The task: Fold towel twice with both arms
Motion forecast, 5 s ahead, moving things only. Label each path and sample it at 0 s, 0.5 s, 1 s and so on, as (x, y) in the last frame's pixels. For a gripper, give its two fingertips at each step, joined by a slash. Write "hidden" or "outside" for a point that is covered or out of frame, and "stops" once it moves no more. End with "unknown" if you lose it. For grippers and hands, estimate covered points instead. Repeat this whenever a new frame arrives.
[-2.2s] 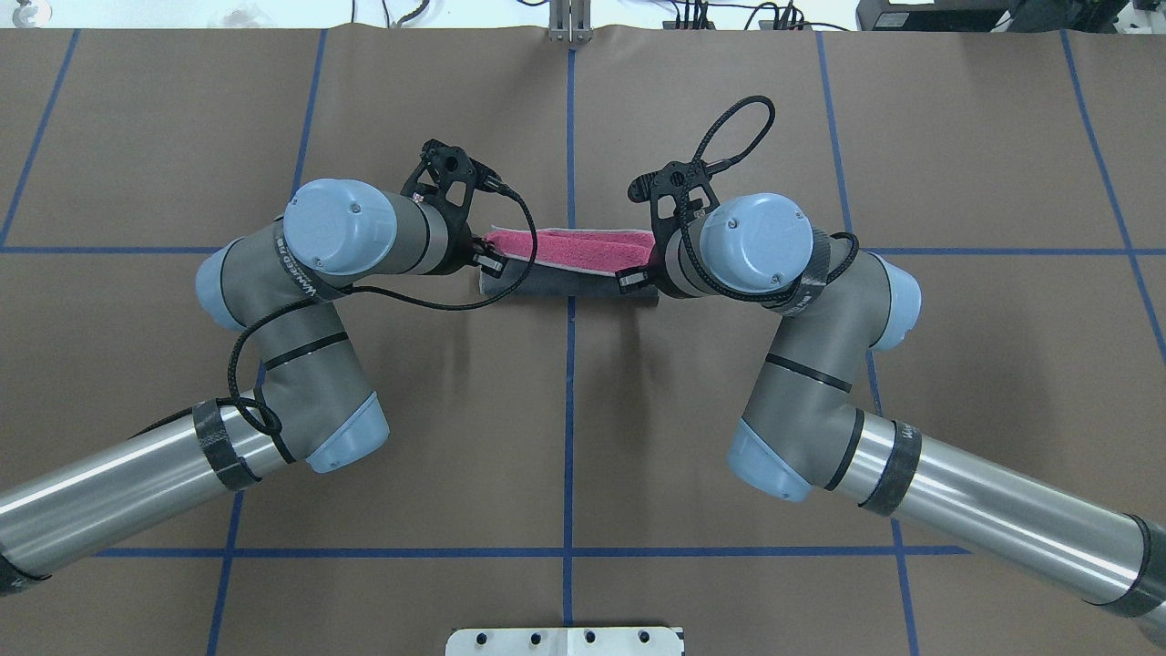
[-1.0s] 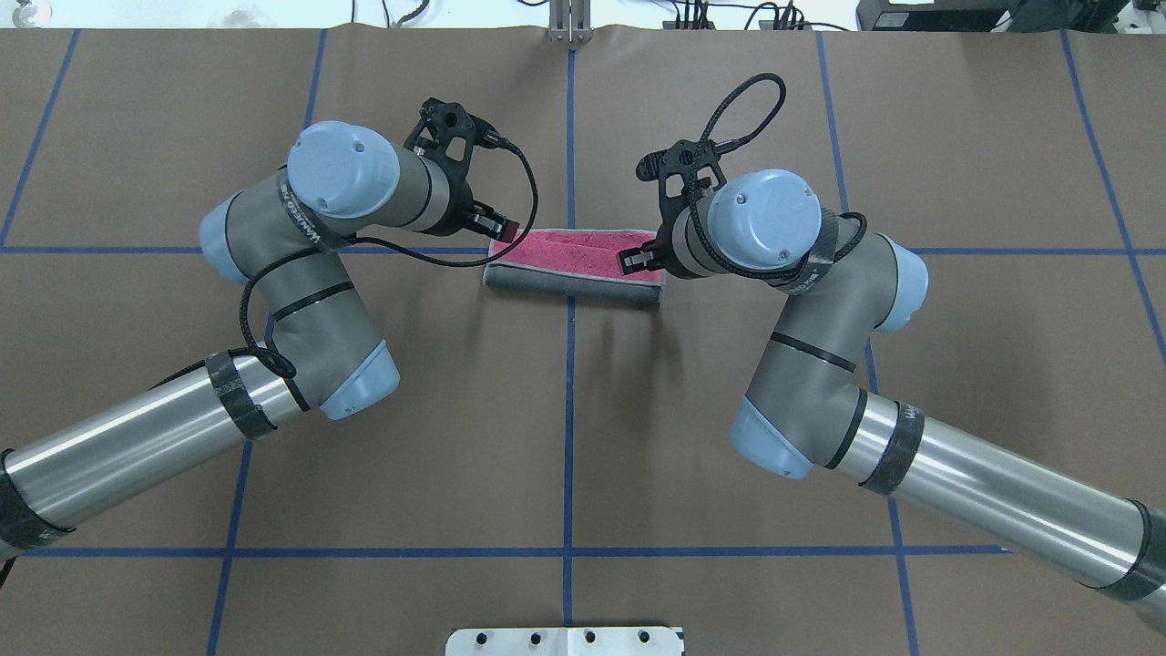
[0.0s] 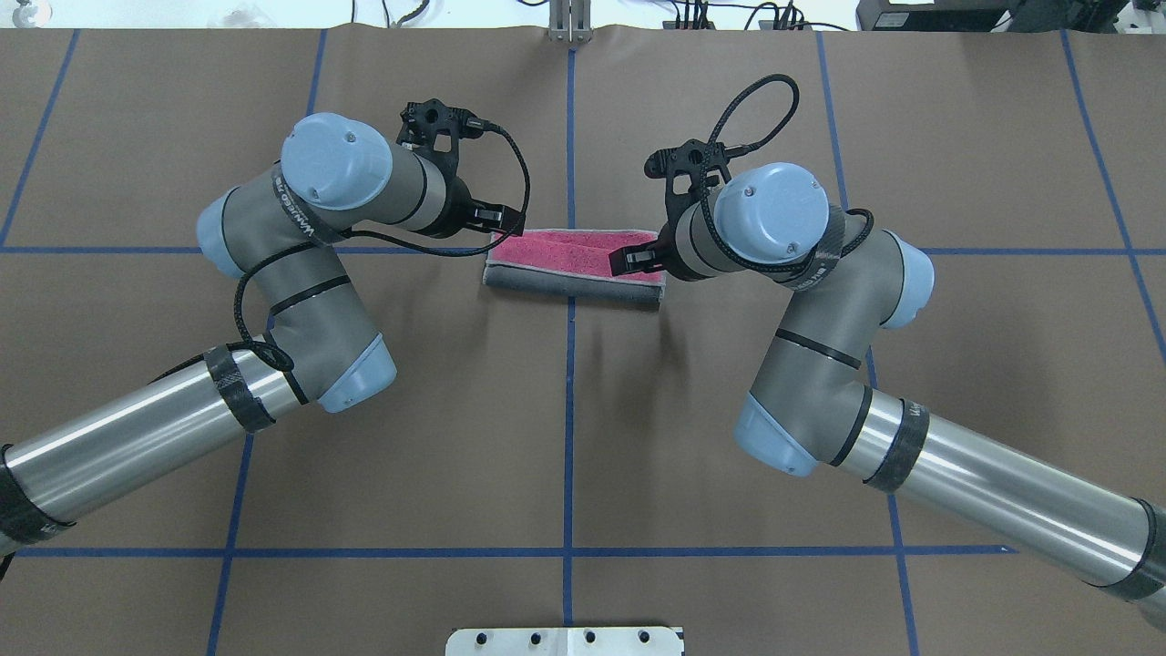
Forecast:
robot's left gripper: (458, 218)/(515, 228) (469, 228)/(522, 221) (478, 236)/(528, 223) (481, 239)/(528, 225) (492, 248)/(536, 235) (500, 256)/(538, 245) (503, 262)/(541, 252) (503, 257)/(542, 245) (504, 245)/(542, 229) (500, 226)/(538, 208) (509, 208)/(547, 190)
robot's right gripper: (628, 266)/(685, 257) (625, 259)/(689, 256) (635, 249)/(699, 248) (651, 246)/(714, 246) stops

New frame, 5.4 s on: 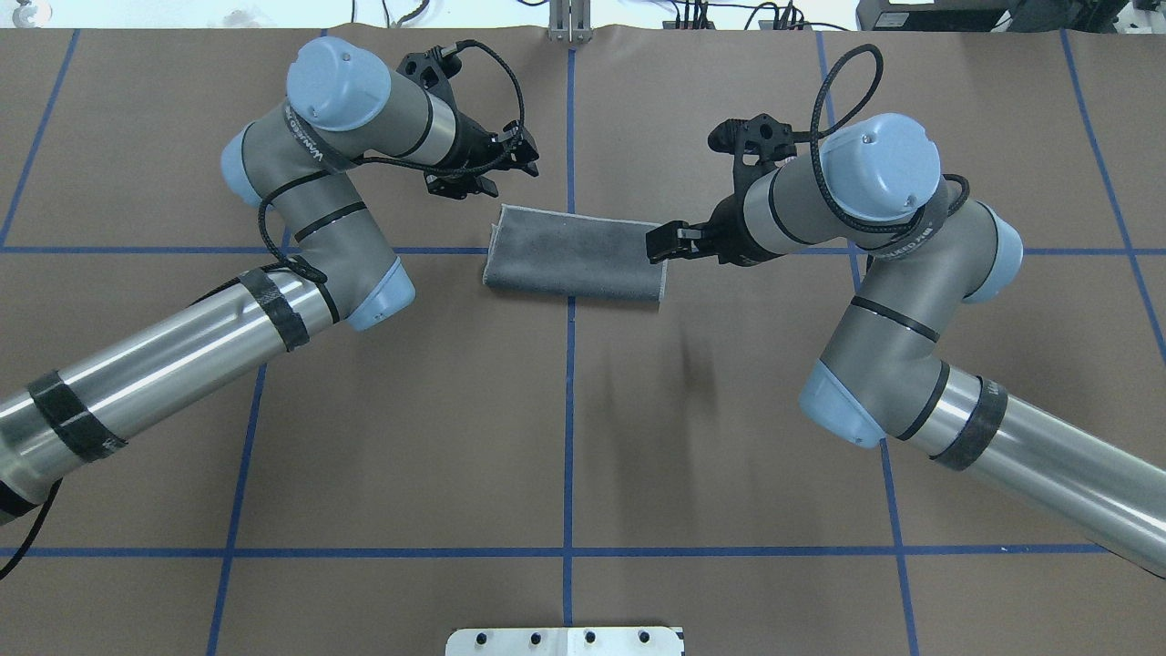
robot's left gripper: (496, 188)/(534, 170) (491, 194)/(533, 177) (473, 224)/(527, 207) (476, 257)/(528, 244) (485, 271)/(531, 260) (469, 284)/(515, 273) (473, 289)/(514, 279) (483, 288)/(510, 281) (488, 286)/(505, 283) (503, 283)/(504, 283) (527, 290)/(528, 290)
robot's right gripper: (651, 260)/(714, 262) (657, 269)/(720, 272) (688, 267)/(750, 264) (704, 257)/(766, 252) stops

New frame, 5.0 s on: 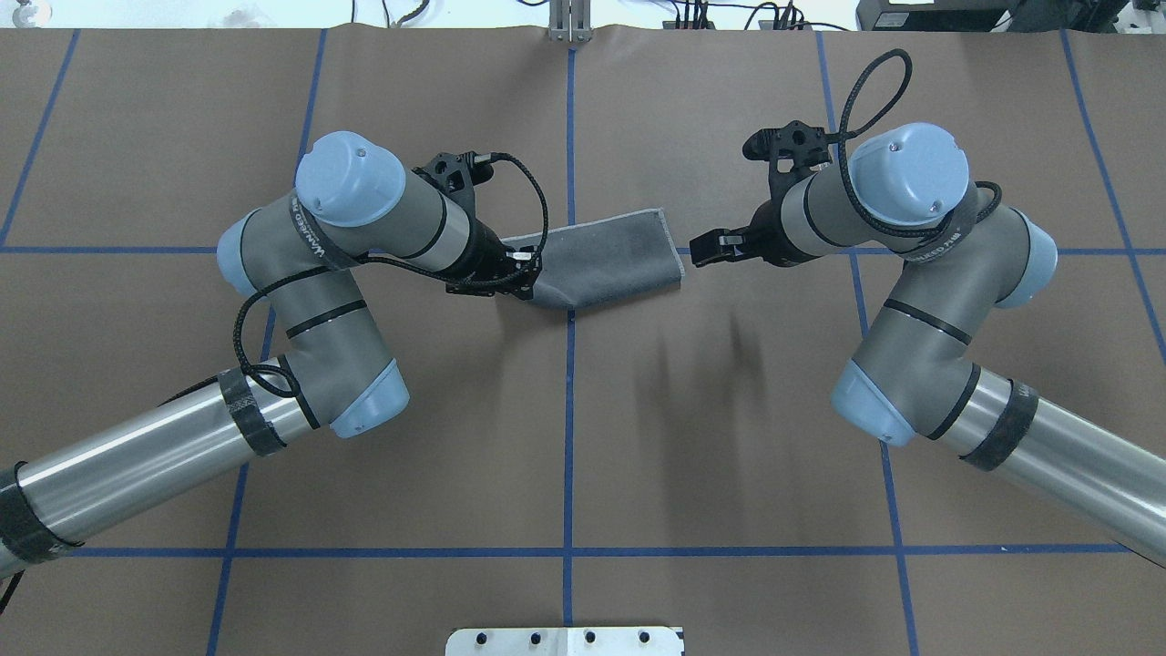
grey and pink towel: (594, 261) (602, 286) (611, 312) (620, 337) (628, 353) (629, 358) stops
robot's left gripper: (530, 293)/(530, 293) (567, 334)/(567, 334) (594, 377)/(595, 377) (634, 419)/(635, 418) (675, 427)/(676, 427) (663, 419)/(696, 415) (638, 397)/(710, 386) (588, 384)/(657, 371) (544, 366)/(610, 353) (514, 369)/(579, 359) (512, 369)/(577, 359)
robot's right gripper: (700, 260)/(762, 254) (699, 259)/(761, 253) (698, 259)/(760, 253) (695, 257)/(758, 252) (695, 257)/(758, 252) (694, 257)/(757, 251) (688, 263)/(751, 261) (679, 311)/(746, 320) (700, 376)/(768, 388) (671, 422)/(734, 440) (662, 440)/(710, 452)

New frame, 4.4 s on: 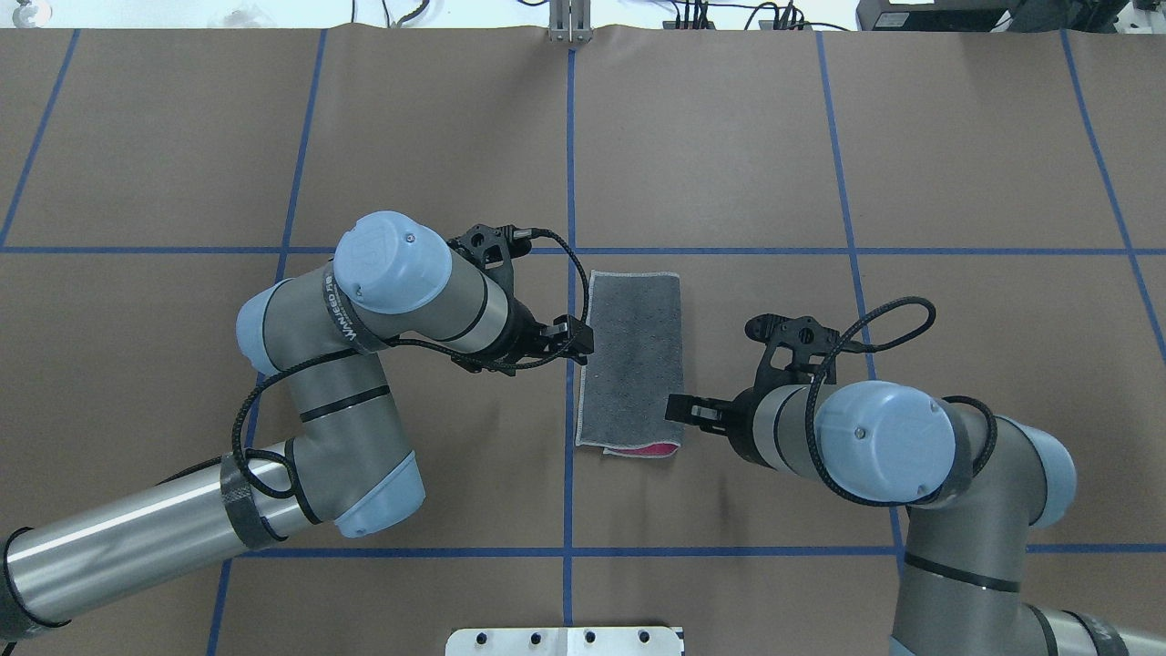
robot's right gripper: (679, 414)/(745, 430) (662, 437)/(716, 453) (662, 446)/(708, 455) (651, 450)/(690, 458) (654, 442)/(693, 452) (654, 431)/(695, 449) (657, 424)/(694, 450) (659, 428)/(690, 452) (660, 433)/(683, 450) (670, 440)/(670, 440) (672, 427)/(672, 428)

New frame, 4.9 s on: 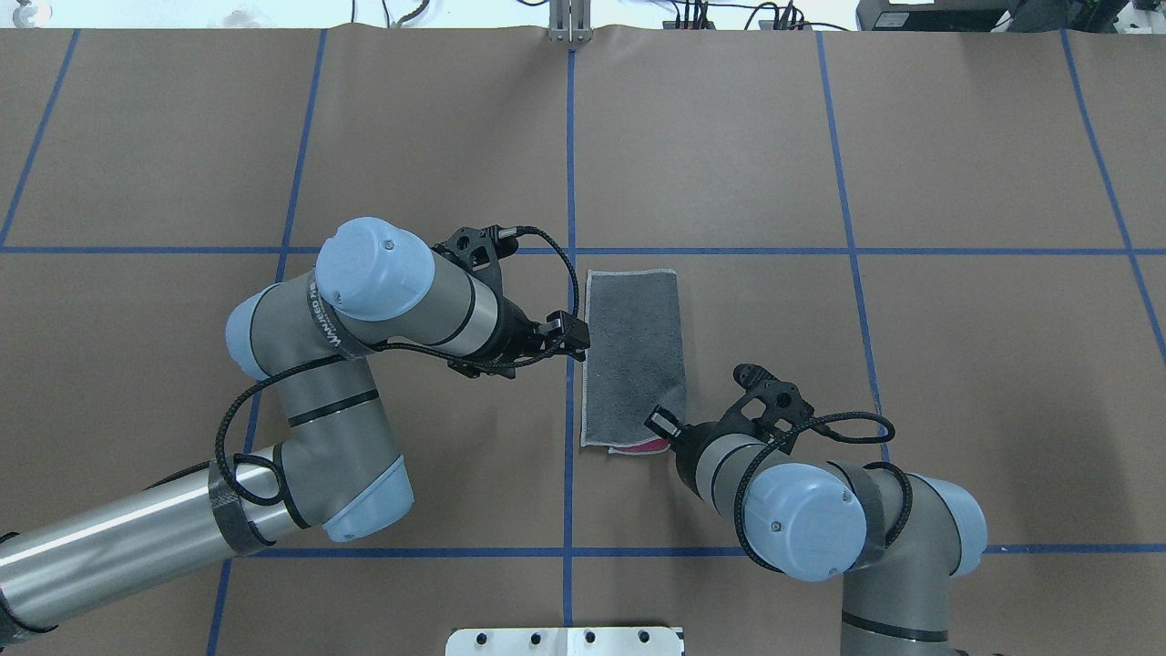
grey and pink towel: (634, 361) (636, 355) (636, 351) (636, 346) (635, 340) (634, 335) (634, 335) (633, 334) (632, 332) stops
robot's left gripper: (517, 370)/(581, 354) (527, 368)/(585, 333) (530, 358)/(575, 306) (533, 358)/(566, 296) (544, 371)/(570, 305) (553, 386)/(574, 319) (558, 388)/(579, 321) (566, 388)/(579, 319) (576, 389)/(586, 320) (595, 396)/(602, 326) (600, 408)/(604, 338)
robot's right gripper: (672, 430)/(672, 431) (671, 413)/(671, 413) (669, 401)/(670, 401) (666, 383)/(666, 384) (669, 368)/(669, 369) (662, 354)/(662, 355) (652, 354)/(652, 354) (647, 350)/(648, 350) (649, 347)/(649, 347) (651, 339)/(651, 339) (654, 328)/(655, 328)

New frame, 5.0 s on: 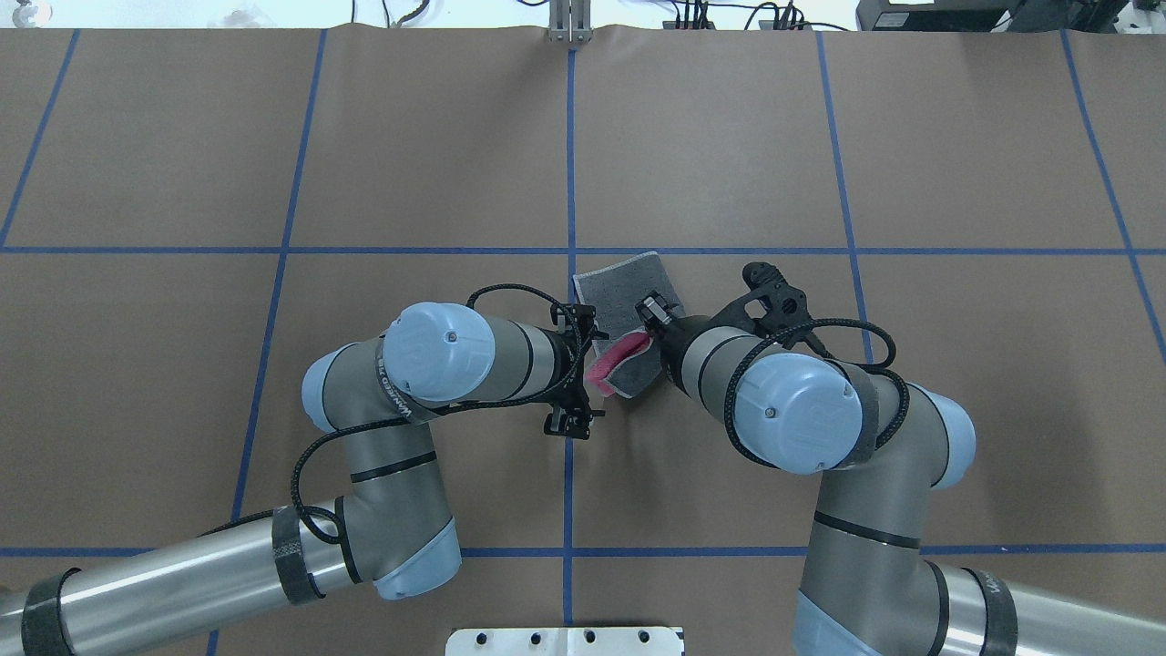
grey and pink towel: (629, 324) (629, 324) (629, 323) (629, 323) (627, 323) (626, 322) (624, 317) (621, 310) (620, 307) stops
robot's left gripper: (600, 408)/(604, 339) (599, 406)/(602, 344) (603, 394)/(605, 361) (608, 373)/(608, 372) (611, 360)/(611, 360) (602, 342)/(602, 342) (590, 316)/(590, 316) (577, 288)/(577, 288) (578, 281)/(578, 281) (576, 266)/(576, 266) (583, 257)/(583, 256)
robot's right gripper: (655, 327)/(655, 328) (655, 326)/(655, 326) (654, 325)/(655, 326) (655, 330)/(655, 331) (647, 358)/(647, 358) (641, 363)/(642, 364) (646, 343)/(647, 344) (654, 320)/(655, 321) (650, 303)/(651, 304) (660, 285)/(660, 285) (654, 267)/(654, 267)

